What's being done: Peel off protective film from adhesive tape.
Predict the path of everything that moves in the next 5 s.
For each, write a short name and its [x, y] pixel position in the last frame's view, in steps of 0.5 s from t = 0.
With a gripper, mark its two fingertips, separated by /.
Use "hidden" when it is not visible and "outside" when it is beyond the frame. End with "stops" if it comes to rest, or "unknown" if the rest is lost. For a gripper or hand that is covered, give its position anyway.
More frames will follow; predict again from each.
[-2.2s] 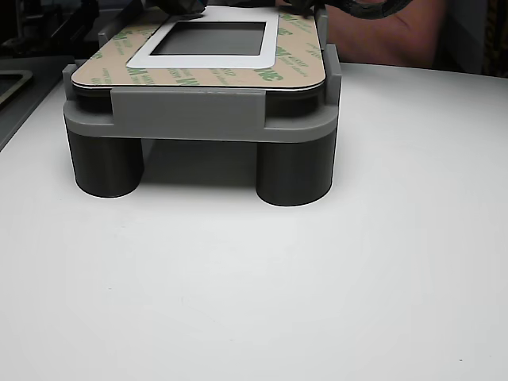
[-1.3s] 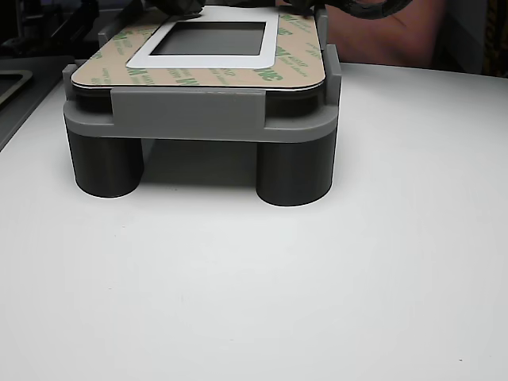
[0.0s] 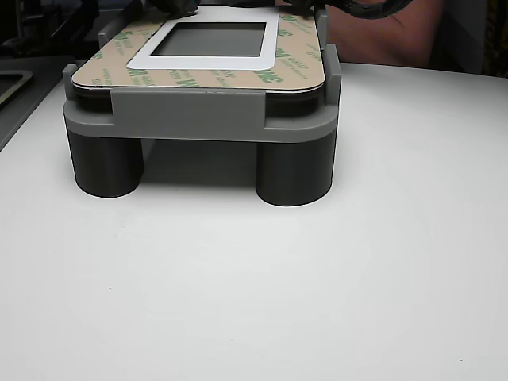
left gripper: [189, 14]/[175, 13] [189, 13]/[176, 12] [190, 12]/[176, 11] [189, 11]/[176, 11] [189, 10]/[175, 11] [188, 9]/[175, 10] [188, 9]/[174, 10] [187, 9]/[174, 10] [186, 7]/[172, 9] [184, 6]/[171, 7] [183, 5]/[169, 6]

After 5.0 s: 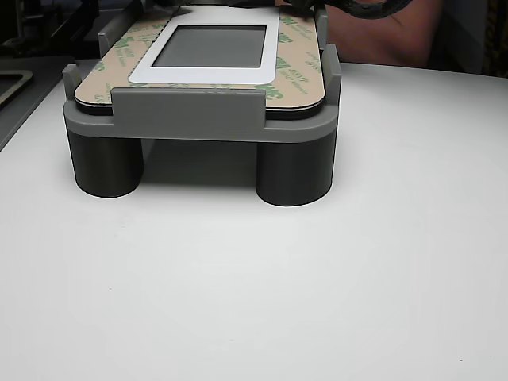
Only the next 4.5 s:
left gripper: [183, 5]/[169, 6] [182, 6]/[168, 6] [181, 7]/[167, 7] [181, 13]/[167, 11] [173, 9]/[160, 9] [166, 5]/[154, 6] [160, 2]/[148, 4] outside outside outside

